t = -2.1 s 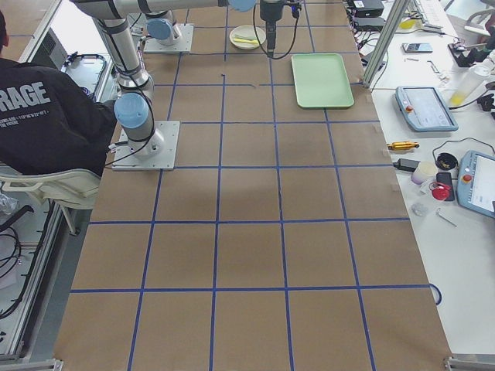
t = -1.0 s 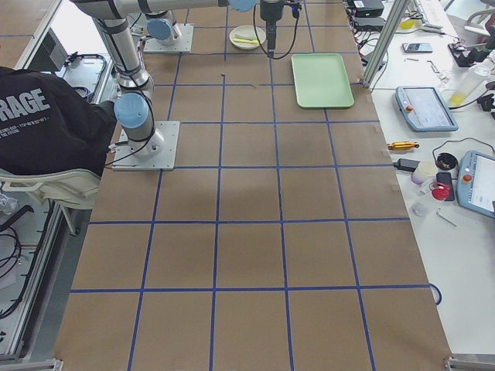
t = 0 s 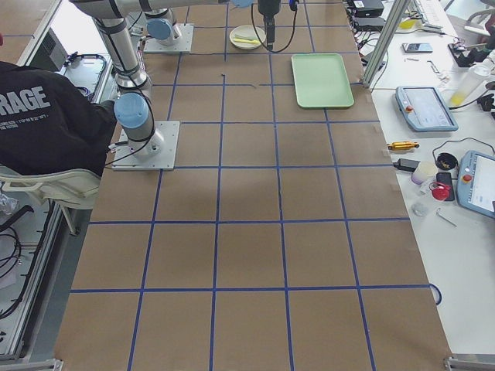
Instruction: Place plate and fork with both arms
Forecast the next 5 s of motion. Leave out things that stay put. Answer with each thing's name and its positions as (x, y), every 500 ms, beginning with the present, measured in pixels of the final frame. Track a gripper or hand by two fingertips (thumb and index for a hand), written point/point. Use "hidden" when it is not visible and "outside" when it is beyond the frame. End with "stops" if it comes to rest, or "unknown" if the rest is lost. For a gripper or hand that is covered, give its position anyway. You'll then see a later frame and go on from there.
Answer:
round white plate: (247, 37) (247, 37) (247, 37) (247, 37) (247, 37) (247, 37) (247, 37) (249, 37) (251, 36) (256, 35) (278, 34)
yellow plastic fork: (247, 41) (247, 41) (247, 41) (247, 41) (247, 41) (247, 41) (247, 41) (248, 41) (250, 40) (255, 40) (277, 39)
pale green spoon: (245, 36) (245, 36) (245, 36) (245, 36) (245, 36) (245, 36) (245, 36) (247, 36) (249, 36) (254, 35) (275, 34)
smartphone: hidden hidden hidden hidden hidden hidden (60, 57) (55, 60) (49, 63) (43, 66) (43, 66)
human hand: outside outside outside outside outside outside (59, 62)/(67, 56) (55, 64)/(64, 59) (49, 66)/(58, 63) (43, 69)/(53, 66) (44, 69)/(52, 65)
robot's left gripper: outside outside outside outside/(257, 4) (253, 11)/(252, 19) (249, 17)/(249, 23) (247, 21)/(247, 23) (247, 22)/(247, 23) (248, 22)/(248, 22) (258, 17)/(258, 17) (276, 17)/(276, 17)

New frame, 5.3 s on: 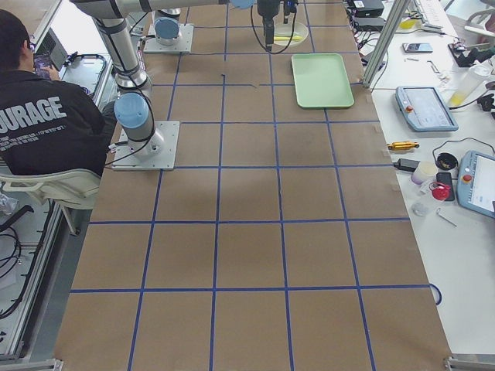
round white plate: (289, 33) (304, 48) (318, 63) (319, 72) stops
yellow plastic fork: (288, 38) (303, 53) (316, 68) (318, 75) stops
pale green spoon: (286, 34) (301, 49) (315, 64) (316, 71) stops
robot's left gripper: (287, 22)/(287, 22) (303, 37)/(304, 38) (314, 51)/(315, 51) (316, 57)/(316, 58) (315, 55)/(316, 58) (308, 25)/(310, 32) outside/(291, 2) outside outside stops
robot's right gripper: (267, 37)/(268, 52) (267, 37)/(268, 52) (267, 37)/(268, 52) (267, 37)/(268, 52) (267, 37)/(268, 52) (267, 37)/(268, 52) (267, 37)/(268, 52) (267, 37)/(268, 52) (268, 37)/(269, 51) (283, 44)/(284, 58) (314, 51)/(316, 65)

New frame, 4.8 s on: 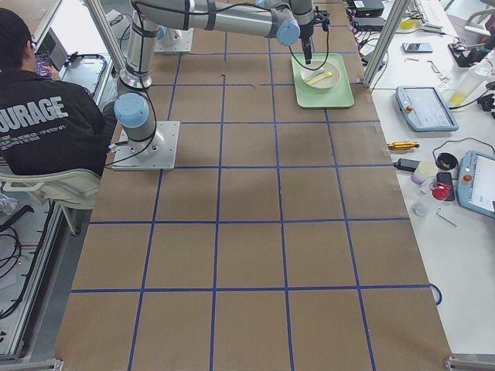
robot's right gripper: (306, 50)/(308, 64) (318, 52)/(324, 66) (309, 60)/(320, 71) (310, 63)/(323, 72) (314, 68)/(323, 74) (317, 72)/(326, 78) (315, 75)/(324, 80) (315, 77)/(322, 81) (316, 78)/(321, 81) stops

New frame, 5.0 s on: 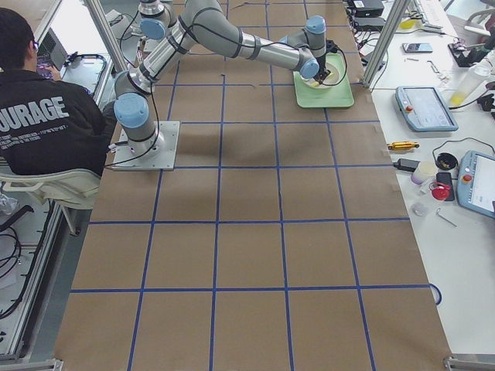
yellow plastic fork: (319, 78) (319, 76) (319, 81) (319, 90) (319, 96) stops
robot's right gripper: (316, 81)/(321, 84) (317, 79)/(320, 81) (312, 88)/(314, 92) (312, 93)/(313, 96) (315, 95)/(316, 101) (321, 83)/(324, 97) (304, 62)/(309, 76) (284, 40)/(288, 56) (276, 33)/(280, 48) (265, 33)/(268, 49) (260, 34)/(263, 50)

